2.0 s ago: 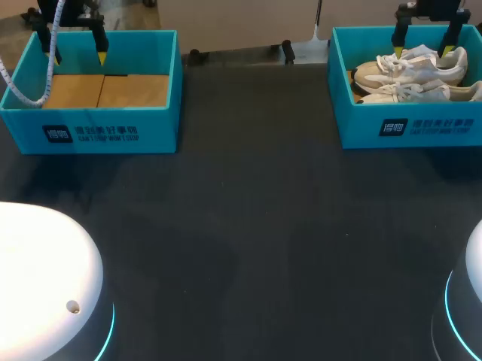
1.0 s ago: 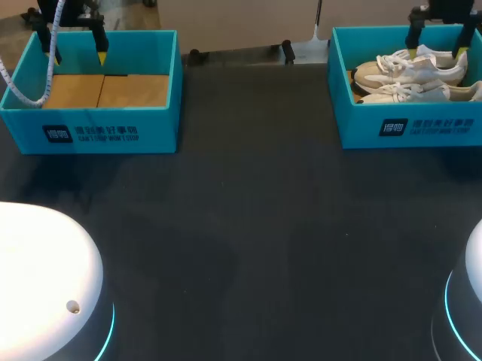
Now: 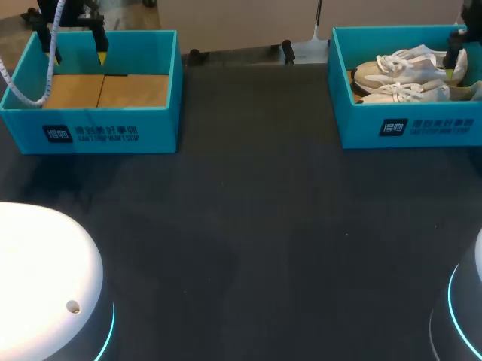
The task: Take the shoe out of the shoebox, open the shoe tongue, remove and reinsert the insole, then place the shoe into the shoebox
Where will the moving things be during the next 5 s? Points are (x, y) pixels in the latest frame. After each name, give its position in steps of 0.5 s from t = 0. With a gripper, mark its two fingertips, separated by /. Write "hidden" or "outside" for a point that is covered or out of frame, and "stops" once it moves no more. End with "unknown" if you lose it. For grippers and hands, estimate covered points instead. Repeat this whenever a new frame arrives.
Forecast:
white sneaker: (421, 104) (421, 104) (421, 104) (421, 104) (421, 104) (421, 104) (421, 104) (420, 104) (420, 104) (420, 102) (423, 93)
robot's right gripper: (450, 79)/outside (457, 85)/outside (459, 95)/outside (454, 97)/outside (457, 100)/outside (458, 104)/outside (466, 106)/outside (460, 107)/outside (459, 111)/outside (471, 109)/(476, 109) (478, 103)/outside

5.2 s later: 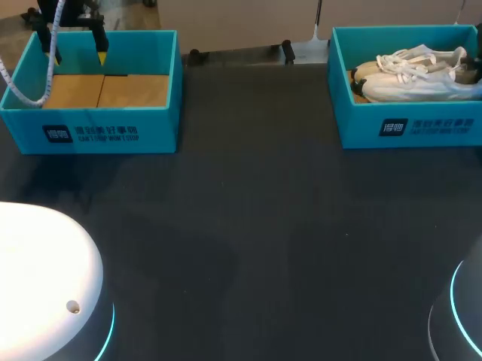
white sneaker: (424, 89) (424, 72) (423, 51) (419, 34) (414, 34) (396, 62) (370, 104) (338, 145) (300, 183) (267, 209) (244, 231)
robot's right gripper: (480, 94)/outside outside outside outside outside outside (443, 114)/(450, 114) (436, 134)/(443, 134) (379, 180)/(386, 180) (348, 198)/(354, 197) (321, 224)/(328, 223)

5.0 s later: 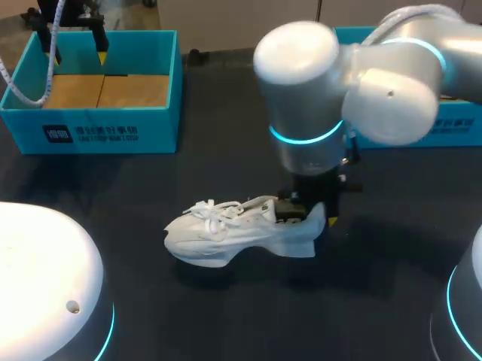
white sneaker: (244, 231) (233, 241) (229, 247) (229, 251) stops
robot's right gripper: (321, 224)/(328, 223) (303, 237)/(309, 237) (305, 241)/(310, 241) (303, 246)/(309, 246) (301, 248)/(307, 247) (279, 245)/(317, 243) (271, 225)/(314, 216) (290, 227)/(324, 205) (316, 231)/(336, 206) (353, 248)/(346, 222) (368, 254)/(354, 222)

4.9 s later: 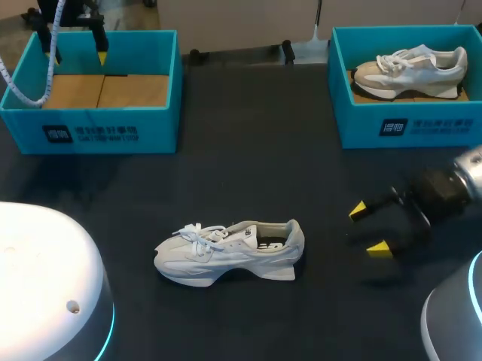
robot's right gripper: (367, 253)/(352, 222) (367, 264)/(358, 230) (357, 263)/(352, 229) (345, 266)/(340, 232) (330, 268)/(328, 234) (313, 266)/(310, 231) (296, 267)/(292, 232) (286, 270)/(281, 235) (279, 269)/(275, 235) (274, 272)/(271, 238) (269, 269)/(267, 239)

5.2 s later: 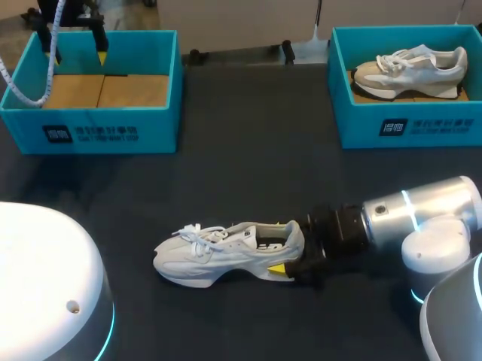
robot's left gripper: (62, 62)/(101, 62) (68, 62)/(107, 62) (115, 100)/(156, 99) (114, 107)/(156, 107) (158, 153)/(202, 154) (185, 191)/(231, 196) (191, 214)/(239, 219) (212, 234)/(257, 235) (219, 239)/(262, 242) (212, 245)/(253, 251) (210, 238)/(241, 241)

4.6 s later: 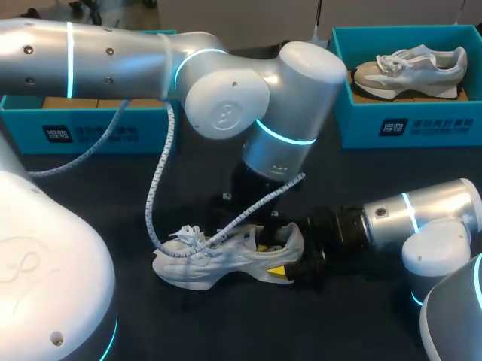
robot's left gripper: (211, 246)/(251, 252) (215, 236)/(242, 240) (233, 238)/(244, 239) (237, 239)/(238, 239) (200, 245)/(202, 245) (181, 258)/(183, 258) (161, 263)/(177, 260) (149, 238)/(192, 230) (167, 204)/(205, 205) (206, 176)/(212, 178) (226, 183)/(226, 184)

